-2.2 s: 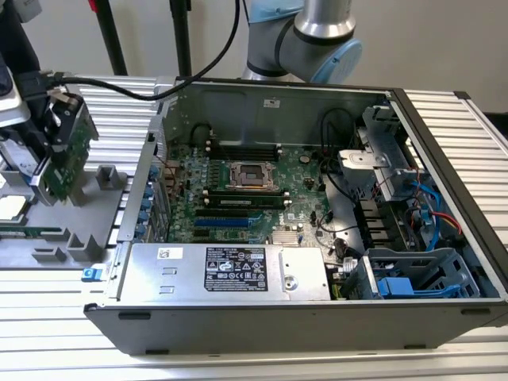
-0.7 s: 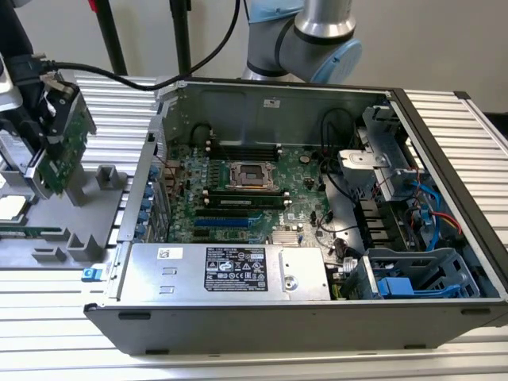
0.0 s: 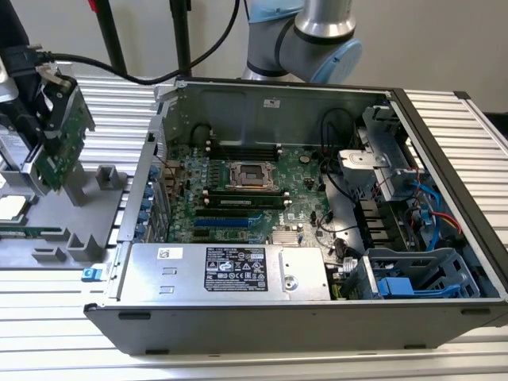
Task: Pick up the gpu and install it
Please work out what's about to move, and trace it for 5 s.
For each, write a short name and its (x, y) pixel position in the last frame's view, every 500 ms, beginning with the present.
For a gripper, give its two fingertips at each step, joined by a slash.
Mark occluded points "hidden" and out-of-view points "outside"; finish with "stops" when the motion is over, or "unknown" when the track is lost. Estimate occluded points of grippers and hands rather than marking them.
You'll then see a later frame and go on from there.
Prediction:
green graphics card: (59, 139) (57, 136) (55, 132) (54, 129) (52, 125) (50, 122) (48, 118) (46, 115) (44, 112) (43, 108) (41, 105)
gripper: (46, 148)/(46, 148) (44, 145)/(44, 145) (42, 142)/(42, 142) (41, 139)/(41, 139) (39, 135)/(39, 135) (37, 132)/(37, 132) (35, 128)/(35, 128) (33, 124)/(33, 124) (32, 121)/(32, 121) (30, 117)/(30, 117) (28, 114)/(28, 114)

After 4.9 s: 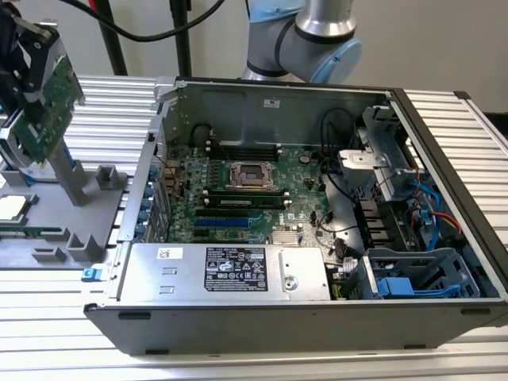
green graphics card: (41, 106) (40, 103) (39, 101) (40, 101) (44, 101) (48, 101) (52, 102) (58, 102) (65, 102) (71, 102) (79, 102)
gripper: (28, 115)/(28, 115) (27, 111)/(27, 111) (25, 109)/(25, 109) (26, 109)/(26, 109) (29, 109)/(29, 109) (34, 109)/(34, 109) (40, 109)/(40, 109) (46, 109)/(46, 109) (53, 109)/(53, 109) (61, 109)/(61, 109) (68, 110)/(68, 110)

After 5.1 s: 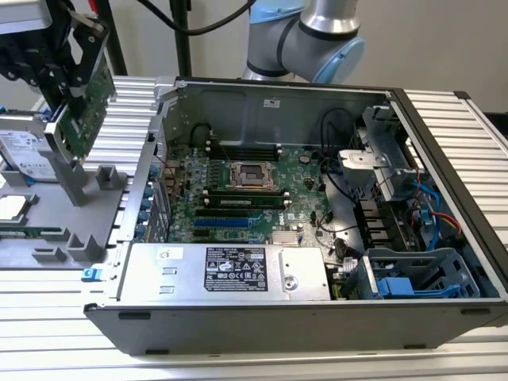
green graphics card: (80, 102) (88, 102) (95, 102) (101, 103) (108, 103) (114, 103) (121, 103) (127, 104) (134, 104) (140, 104) (147, 104)
gripper: (70, 110)/(70, 110) (77, 110)/(77, 110) (85, 110)/(85, 110) (92, 110)/(92, 110) (100, 110)/(100, 110) (106, 110)/(106, 110) (113, 110)/(113, 110) (120, 110)/(120, 110) (126, 110)/(126, 110) (133, 111)/(133, 111) (140, 111)/(140, 111)

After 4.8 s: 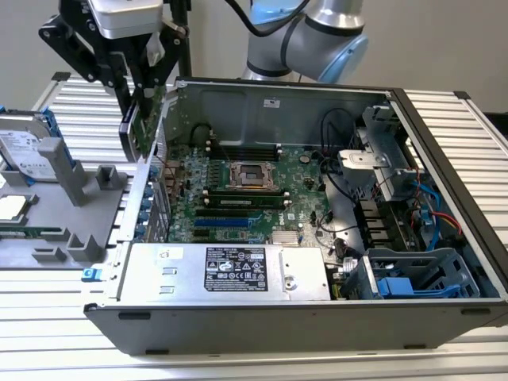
green graphics card: (144, 104) (151, 105) (158, 105) (164, 105) (171, 105) (178, 105) (185, 106) (191, 106) (197, 106) (204, 106) (210, 107)
gripper: (137, 111)/(137, 111) (144, 111)/(144, 111) (151, 111)/(151, 111) (158, 111)/(158, 111) (165, 111)/(165, 111) (172, 111)/(172, 111) (179, 111)/(179, 111) (186, 111)/(186, 111) (193, 111)/(193, 111) (200, 111)/(200, 111) (207, 112)/(207, 112)

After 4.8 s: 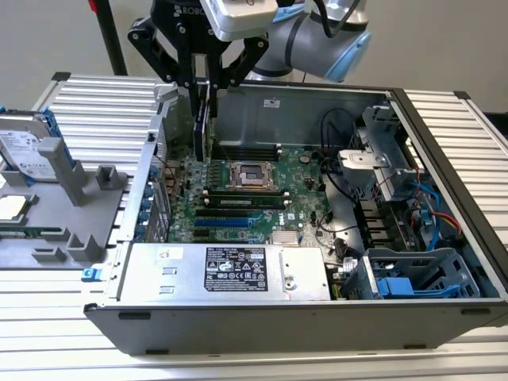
green graphics card: (208, 106) (214, 107) (220, 107) (227, 107) (233, 108) (240, 108) (246, 108) stops
gripper: (204, 112)/(204, 112) (211, 112)/(211, 112) (218, 112)/(218, 112) (225, 112)/(225, 112) (231, 112)/(231, 112) (238, 112)/(238, 112) (244, 112)/(244, 112) stops

